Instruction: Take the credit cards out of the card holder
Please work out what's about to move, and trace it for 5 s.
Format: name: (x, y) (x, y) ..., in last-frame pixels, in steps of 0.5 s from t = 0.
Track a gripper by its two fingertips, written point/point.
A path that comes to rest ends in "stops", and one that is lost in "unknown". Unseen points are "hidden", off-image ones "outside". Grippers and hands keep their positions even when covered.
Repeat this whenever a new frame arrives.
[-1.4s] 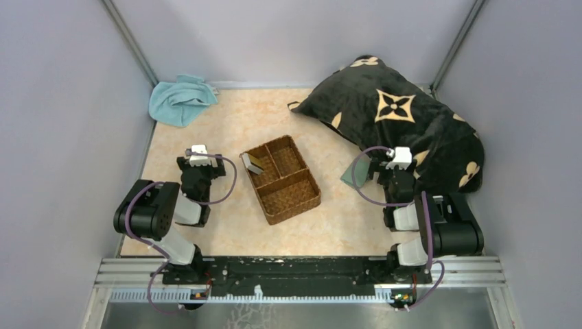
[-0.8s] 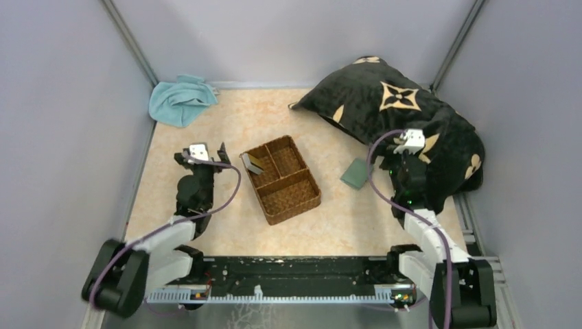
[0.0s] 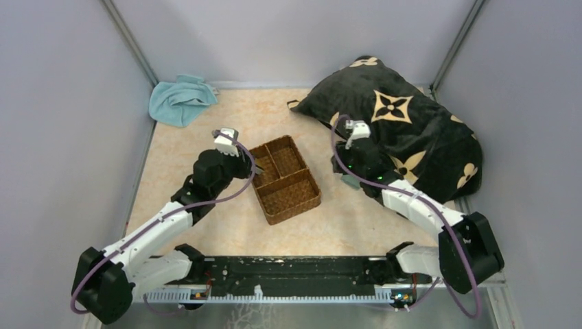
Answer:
brown wicker basket: (281, 179) (281, 179) (282, 179) (281, 178) (277, 167) (277, 150) (277, 144) stops
robot's left gripper: (249, 156)/(254, 156) (235, 159)/(256, 162) (228, 162)/(252, 164) (227, 164)/(252, 166) (227, 165)/(252, 167) (226, 167)/(250, 169) (226, 169)/(250, 170) (250, 171)/(273, 178) (270, 175)/(292, 184) (274, 170)/(296, 178) (269, 169)/(290, 174)
robot's right gripper: (331, 159)/(342, 158) (300, 150)/(312, 146) (295, 158)/(303, 154) (298, 154)/(298, 154) (297, 145)/(298, 145) (299, 131)/(299, 131) (293, 129)/(305, 128) (338, 137)/(345, 137) (358, 164)/(372, 170) (351, 175)/(364, 181) (352, 177)/(364, 183)

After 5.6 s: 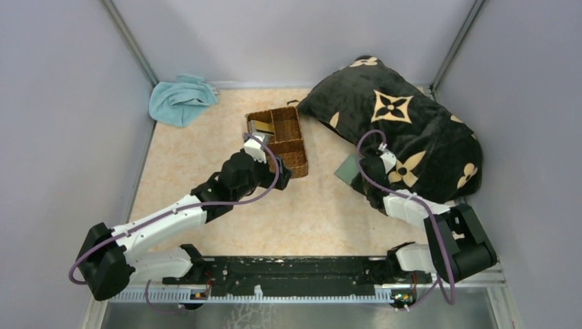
green card holder: (351, 171) (355, 178) (334, 192) (331, 195) (330, 195) (327, 194) (320, 194) (320, 194) (320, 194) (322, 192) (326, 187)
robot's left gripper: (270, 166)/(292, 171) (271, 168)/(292, 172) (272, 171)/(293, 176) (271, 173)/(292, 178) (265, 177)/(286, 181) (263, 182)/(284, 185) (259, 183)/(281, 185) stops
robot's right gripper: (355, 180)/(355, 180) (356, 178)/(356, 178) (336, 199)/(336, 199) (341, 185)/(355, 187) (332, 177)/(349, 180) (324, 183)/(332, 184) (327, 182)/(327, 182) (330, 164)/(330, 164) (341, 150)/(341, 150) (339, 174)/(354, 176) (320, 184)/(334, 184)

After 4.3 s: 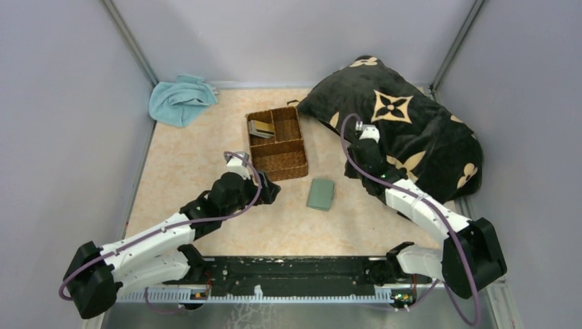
green card holder: (320, 194) (324, 188) (329, 183) (333, 178) (334, 182) (335, 186) stops
robot's left gripper: (258, 187)/(279, 187) (258, 186)/(279, 187) (262, 186)/(283, 188) (265, 188)/(285, 190) (264, 187)/(284, 188) (267, 194)/(288, 197) (266, 196)/(286, 199) (279, 195)/(298, 201) (282, 178)/(301, 185) (266, 146)/(285, 152) (289, 174)/(308, 181)
robot's right gripper: (346, 165)/(350, 165) (329, 179)/(344, 181) (326, 184)/(326, 184) (337, 162)/(337, 162) (339, 171)/(339, 171) (342, 169)/(345, 168) (341, 166)/(354, 166) (354, 160)/(368, 160) (354, 151)/(370, 150) (338, 168)/(356, 167) (346, 187)/(361, 189)

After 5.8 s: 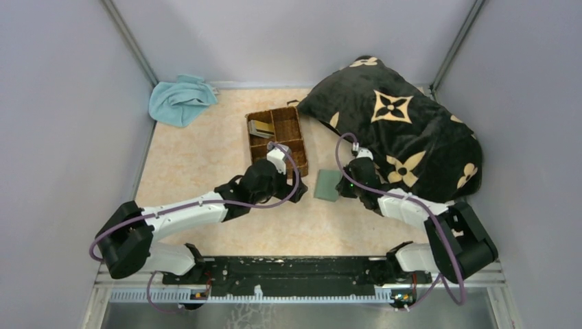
green card holder: (327, 185) hidden hidden hidden (305, 208) (305, 208) (304, 194) (300, 173) (316, 195) stops
robot's left gripper: (287, 180)/(306, 187) (282, 177)/(302, 184) (261, 173)/(283, 177) (251, 171)/(273, 172) (285, 174)/(304, 183) (285, 174)/(305, 183) (280, 173)/(301, 179) (269, 188)/(290, 193) (264, 189)/(286, 194) (254, 179)/(278, 182) (243, 183)/(265, 181)
robot's right gripper: (338, 187)/(339, 187) (337, 170)/(338, 170) (337, 184)/(337, 184) (319, 196)/(319, 196) (310, 200)/(310, 200) (313, 201)/(313, 201) (313, 190)/(313, 190) (311, 169)/(312, 169) (313, 192)/(329, 186) (319, 175)/(345, 167) (340, 158)/(369, 156)

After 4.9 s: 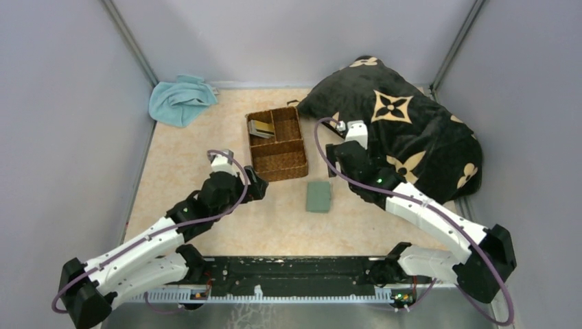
green card holder: (318, 196) (318, 196) (318, 196) (318, 196) (317, 196) (315, 196) (334, 189) stops
robot's left gripper: (243, 185)/(266, 182) (249, 174)/(272, 176) (275, 176)/(281, 178) (295, 193)/(303, 204) (299, 198)/(303, 212) (297, 195)/(303, 209) (290, 188)/(301, 198) (281, 183)/(295, 193) (276, 183)/(291, 192) (260, 180)/(278, 187) (261, 188)/(281, 192)
robot's right gripper: (336, 161)/(365, 158) (333, 162)/(360, 158) (329, 180)/(335, 179) (317, 202)/(333, 202) (315, 205)/(328, 206) (324, 206)/(324, 206) (333, 191)/(333, 191) (339, 193)/(339, 193) (338, 186)/(338, 186) (330, 192)/(330, 192) (321, 193)/(347, 188)

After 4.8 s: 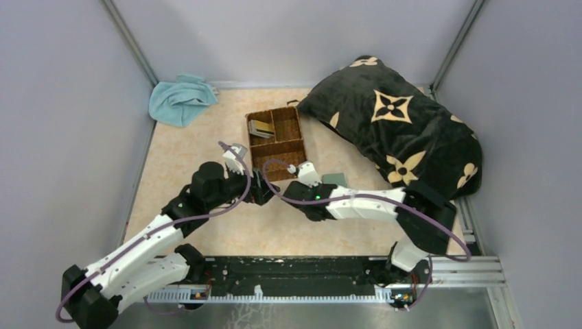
green card holder: (335, 188) (335, 188) (333, 188) (327, 186) (322, 186) (305, 191) (302, 195) (297, 189) (292, 183) (287, 179) (286, 180)
robot's left gripper: (260, 182)/(278, 188) (256, 189)/(277, 192) (253, 184)/(274, 187) (258, 184)/(276, 185) (265, 187)/(284, 189) (285, 183)/(296, 191) (297, 192)/(297, 193) (282, 193)/(282, 194) (282, 183)/(282, 184) (285, 185)/(285, 186) (282, 177)/(289, 188)
robot's right gripper: (323, 200)/(324, 199) (327, 184)/(353, 182) (327, 193)/(347, 194) (332, 194)/(334, 194) (332, 194)/(332, 194) (318, 197)/(318, 197) (314, 200)/(314, 200) (308, 188)/(320, 187) (295, 178)/(303, 185) (287, 172)/(293, 183) (290, 178)/(291, 178)

